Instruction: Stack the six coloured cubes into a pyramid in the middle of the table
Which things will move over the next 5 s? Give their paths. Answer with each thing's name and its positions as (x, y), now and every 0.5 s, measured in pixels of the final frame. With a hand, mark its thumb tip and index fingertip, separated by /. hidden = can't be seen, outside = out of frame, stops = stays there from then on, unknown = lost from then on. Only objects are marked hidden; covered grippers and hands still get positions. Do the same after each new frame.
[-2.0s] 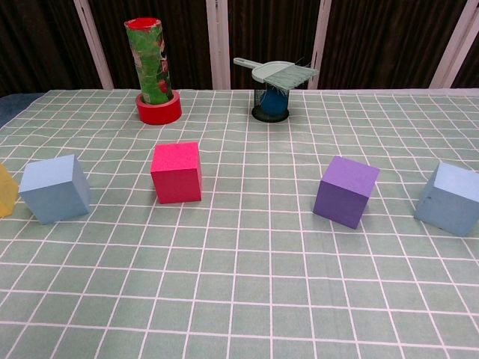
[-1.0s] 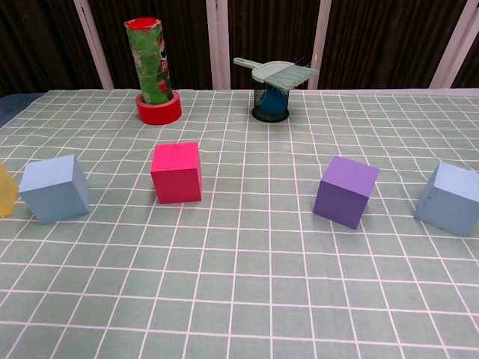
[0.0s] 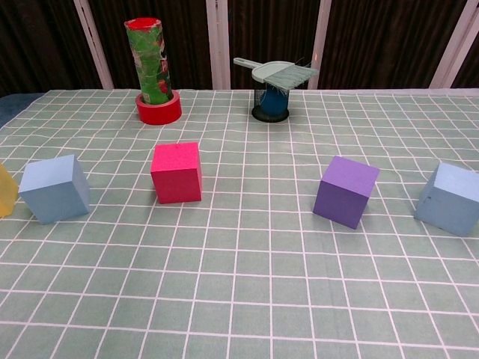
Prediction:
light blue cube: (55, 189) (55, 189) (56, 189) (67, 183) (99, 169) (129, 170) (144, 175) (143, 177) (153, 176) (169, 169) (164, 165)
red cube: (177, 173) (177, 173) (177, 173) (177, 173) (177, 173) (177, 172) (192, 178) (191, 178) (197, 181) (212, 176) (215, 176)
left robot hand: outside (22, 203)/(37, 144) (50, 203)/(57, 154) (62, 200)/(63, 156) (91, 185)/(96, 142) (124, 184)/(128, 143) (137, 189)/(144, 148) (135, 191)/(144, 150) (146, 190)/(154, 148) (163, 183)/(169, 143) (157, 179)/(163, 139)

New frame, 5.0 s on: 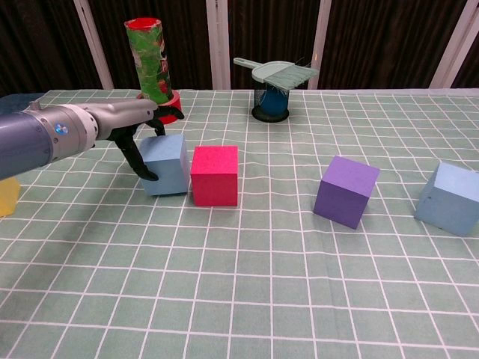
light blue cube: (164, 165) (165, 173) (173, 175) (177, 178) (181, 178) (190, 178) (195, 178) stops
red cube: (215, 176) (215, 176) (218, 177) (221, 178) (226, 178) (235, 178) (240, 179) stops
left robot hand: (157, 178)/(162, 138) (159, 187)/(166, 145) (168, 190)/(176, 148) (172, 192)/(179, 150) (176, 193)/(184, 150) (185, 193)/(192, 150) (190, 193)/(198, 150) (189, 196)/(202, 145) (186, 187)/(206, 121) (148, 156)/(160, 80) (82, 131)/(81, 45)

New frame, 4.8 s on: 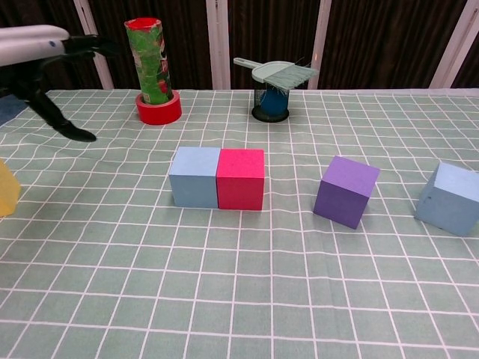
purple cube: (346, 191) (346, 191) (346, 191) (345, 191) (350, 187) (355, 185) (354, 184) (348, 181) (334, 180) (316, 181) (306, 181)
left robot hand: (95, 139)/(97, 55) (62, 118)/(58, 30) (41, 100)/(32, 10) (40, 91)/(30, 2) (40, 91)/(30, 3) (41, 92)/(31, 3) (41, 90)/(31, 3) (40, 89)/(31, 2) (41, 91)/(33, 3) (41, 94)/(37, 8) (40, 97)/(42, 13)
right robot hand: outside outside (392, 216)/(372, 133) (360, 207)/(349, 132) (360, 195)/(357, 124) (367, 195)/(367, 134) (361, 194)/(363, 149) (351, 189)/(356, 153) (336, 187)/(341, 152) (317, 188)/(323, 153) (304, 189)/(313, 153)

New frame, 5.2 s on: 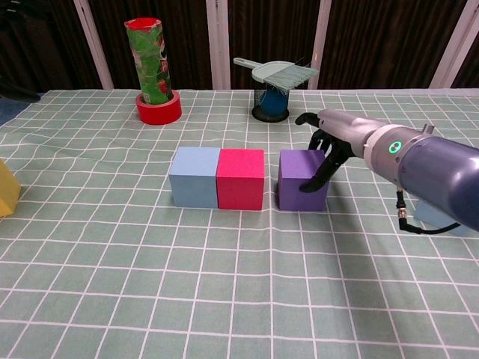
purple cube: (303, 180) (299, 177) (296, 178) (292, 181) stops
left robot hand: (40, 98)/(43, 15) (40, 97)/(43, 15) (40, 96)/(43, 14) (39, 93)/(42, 11) (38, 93)/(42, 10) (38, 94)/(42, 12) (38, 95)/(42, 13) (37, 98)/(43, 16) (41, 113)/(52, 28) (70, 137)/(88, 60) (111, 154)/(141, 85)
right robot hand: (301, 188)/(310, 152) (296, 185)/(306, 149) (293, 185)/(303, 149) (289, 189)/(299, 153) (284, 189)/(296, 153) (285, 191)/(295, 150) (287, 194)/(293, 143) (299, 197)/(294, 129) (410, 183)/(395, 105) outside outside

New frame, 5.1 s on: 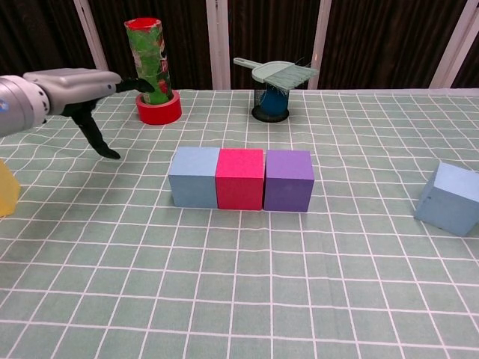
light blue cube: (195, 177) (202, 177) (213, 177) (218, 177) stops
red cube: (240, 179) (248, 179) (259, 179) (264, 179) stops
purple cube: (289, 180) (295, 180) (305, 180) (311, 180) stops
light blue cube: (453, 199) (453, 199) (453, 199) (453, 199) (453, 199) (453, 199) (453, 199) (458, 189) (461, 186) stops
left robot hand: (119, 157)/(152, 91) (161, 171)/(197, 108) (187, 180)/(226, 117) (174, 171)/(208, 102) (109, 138)/(133, 52) (56, 109)/(67, 15) (54, 104)/(64, 7) (57, 109)/(68, 14) (59, 112)/(71, 18) (61, 114)/(76, 20) (62, 116)/(79, 22)
right robot hand: outside outside outside outside outside (478, 191)/(469, 114) (464, 208)/(460, 137) outside outside (478, 200)/(470, 135) (478, 200)/(469, 157)

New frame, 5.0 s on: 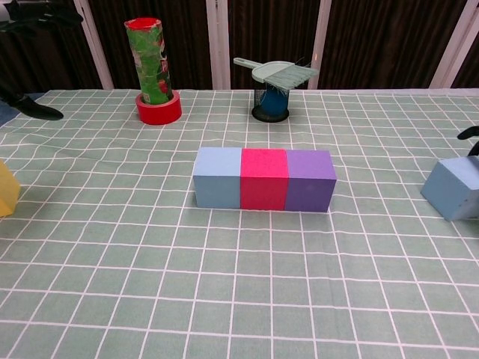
light blue cube: (462, 187) (462, 187) (459, 184) (460, 184) (463, 185) (456, 179) (418, 143) (385, 130) (332, 135) (306, 135) (301, 139)
left robot hand: (62, 116)/(79, 22) (62, 114)/(77, 20) (62, 116)/(78, 22) (64, 120)/(81, 26) (65, 121)/(82, 28) (66, 120)/(82, 28) (64, 114)/(79, 20) (62, 105)/(76, 11) (57, 93)/(64, 3) (55, 90)/(60, 2) (55, 91)/(60, 2)
right robot hand: (478, 200)/(469, 157) (463, 200)/(451, 156) (452, 194)/(442, 154) (466, 195)/(458, 156) (474, 196)/(468, 157) (465, 185)/(461, 150) (428, 150)/(424, 112) (391, 135)/(392, 98) (334, 138)/(346, 105) (307, 139)/(320, 105) (301, 144)/(313, 109)

